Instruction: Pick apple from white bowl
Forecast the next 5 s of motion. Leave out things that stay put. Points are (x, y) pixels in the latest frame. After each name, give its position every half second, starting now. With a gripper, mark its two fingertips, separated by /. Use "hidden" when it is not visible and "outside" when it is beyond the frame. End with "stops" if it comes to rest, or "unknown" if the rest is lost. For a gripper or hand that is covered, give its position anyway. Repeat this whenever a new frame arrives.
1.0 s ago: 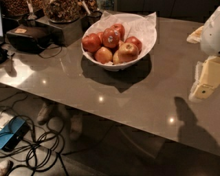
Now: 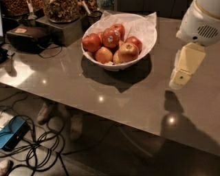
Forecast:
robot gripper with yellow fingers: (175, 87)/(174, 79) (159, 82)/(158, 73) (155, 80)/(155, 71) (147, 72)/(147, 63) (140, 63)/(140, 56) (134, 58)/(134, 51) (130, 60)/(131, 51) (126, 62)/(128, 52) (122, 62)/(125, 50) (121, 61)/(126, 49) (120, 61)/(128, 48)

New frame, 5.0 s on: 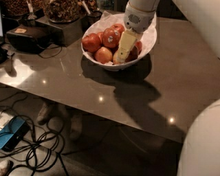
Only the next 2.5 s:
red-yellow apple: (128, 52) (128, 52) (126, 51) (126, 51) (128, 50) (129, 47)
robot gripper with yellow fingers: (120, 61)/(128, 48) (121, 62)/(129, 48) (120, 63)/(129, 48) (120, 62)/(129, 49) (123, 61)/(131, 48) (126, 59)/(133, 46)

